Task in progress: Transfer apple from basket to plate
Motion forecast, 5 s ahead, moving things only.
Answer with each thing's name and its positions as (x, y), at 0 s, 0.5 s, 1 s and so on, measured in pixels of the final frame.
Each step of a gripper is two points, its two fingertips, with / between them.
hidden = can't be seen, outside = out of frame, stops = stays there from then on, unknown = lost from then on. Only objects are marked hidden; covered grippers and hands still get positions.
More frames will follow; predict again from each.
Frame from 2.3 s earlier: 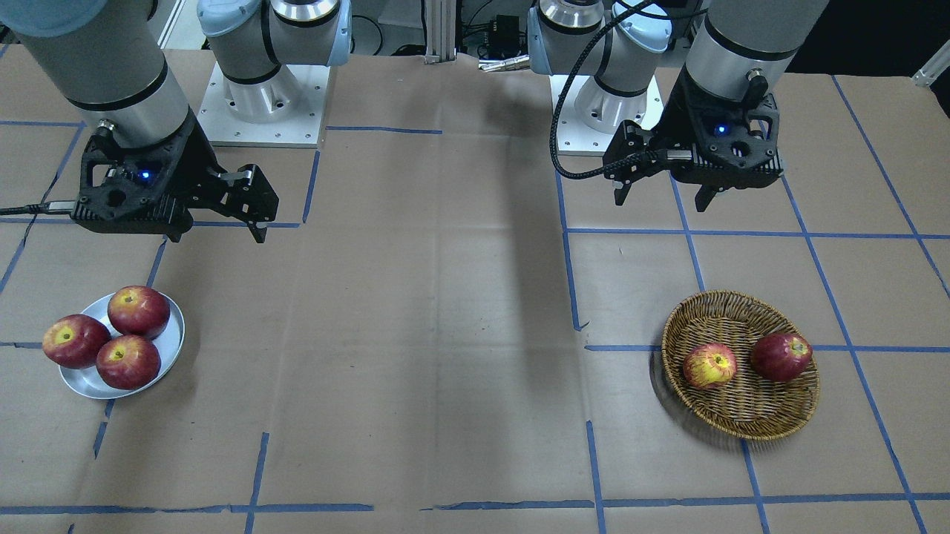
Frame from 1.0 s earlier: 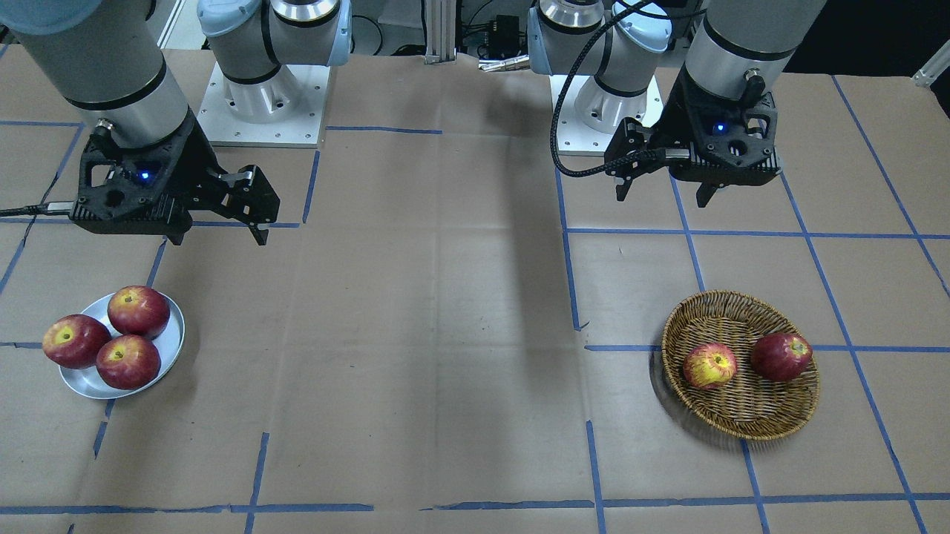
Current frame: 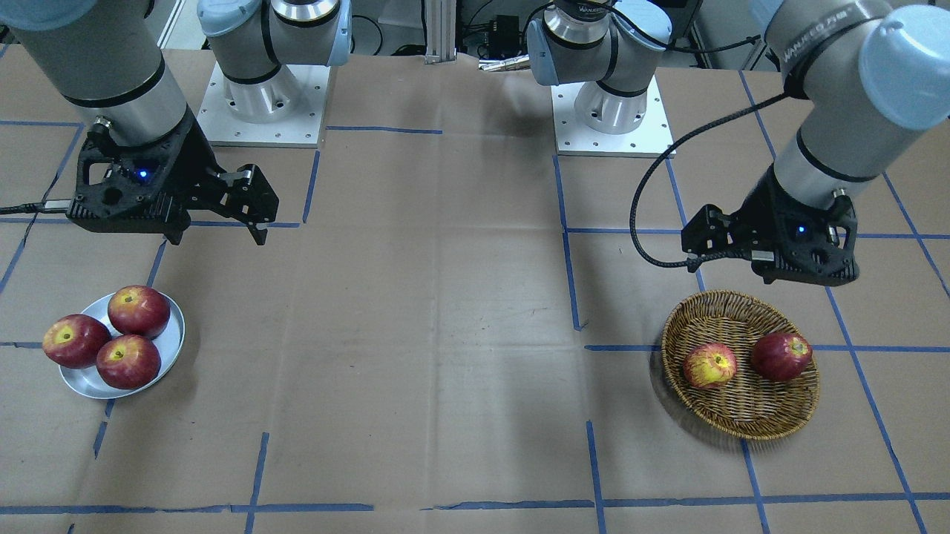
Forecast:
red-yellow apple: (710, 365) (710, 365) (710, 365) (708, 363) (698, 350) (673, 338) (567, 335) (460, 333) (445, 336) stops
robot's left gripper: (757, 277)/(688, 266) (768, 332)/(706, 321) (745, 366)/(692, 357) (730, 372)/(679, 364) (724, 365)/(692, 361) (677, 334)/(644, 333) (534, 326)/(501, 325) (463, 332)/(432, 330) (458, 335)/(427, 333) (476, 325)/(422, 321) (565, 250)/(500, 247)

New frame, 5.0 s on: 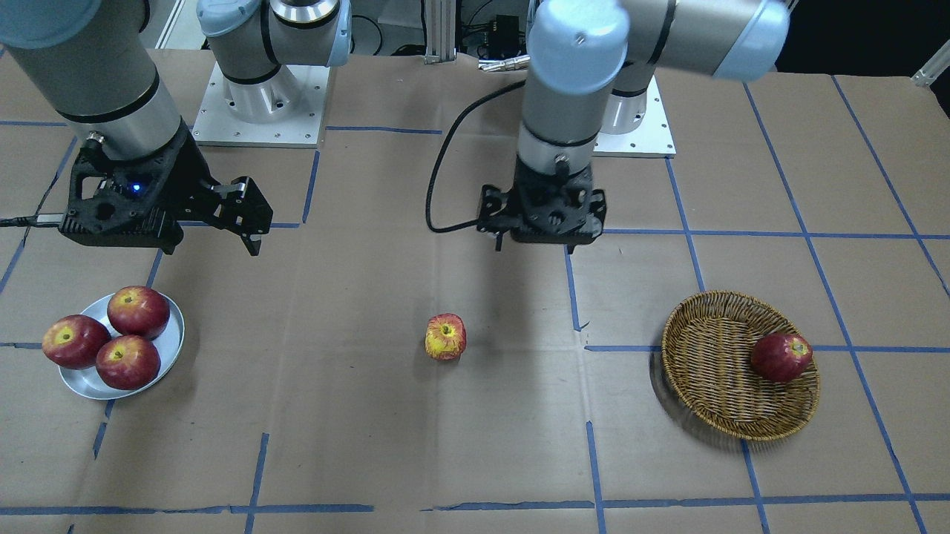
red-yellow apple: (445, 337) (445, 337) (445, 337) (445, 337) (445, 337) (445, 337) (445, 337) (373, 344) (281, 346) (141, 336) (49, 329)
robot's left gripper: (565, 250)/(500, 247) (657, 162)/(589, 158) (675, 134)/(605, 129) (673, 134)/(604, 128) (672, 140)/(603, 135) (673, 148)/(604, 143) (683, 149)/(613, 145) stops
robot's right gripper: (255, 248)/(178, 247) (284, 264)/(208, 263) (382, 292)/(311, 290) (454, 333)/(393, 330) (474, 346)/(418, 344) (467, 336)/(414, 334) (461, 335)/(423, 334) (438, 338)/(404, 337) (290, 344)/(250, 344) (122, 338)/(77, 342) (83, 320)/(43, 327)

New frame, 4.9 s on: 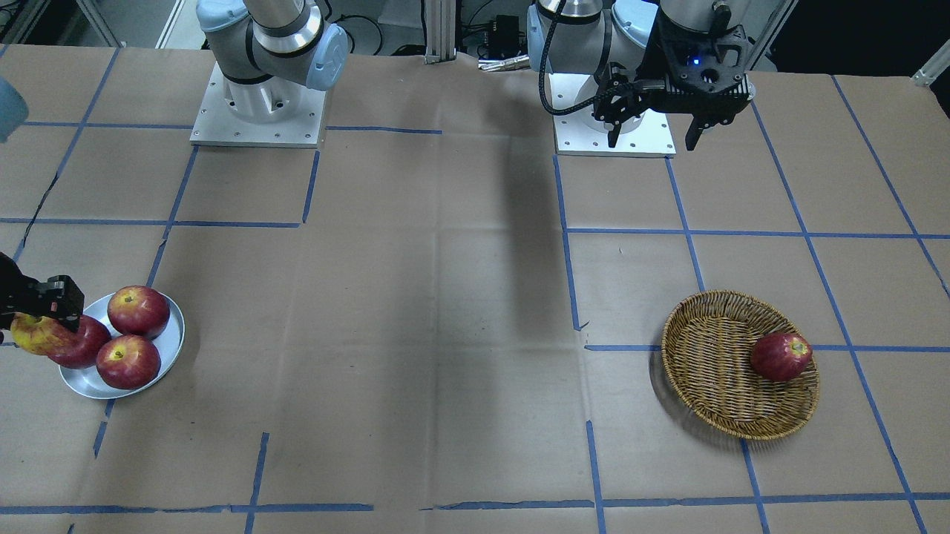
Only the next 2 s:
red-yellow apple: (42, 329) (68, 327) (87, 325) stops
robot's right gripper: (76, 325)/(34, 331) (105, 315)/(68, 320) (107, 316)/(48, 324) (80, 318)/(3, 328) (137, 266)/(55, 273)

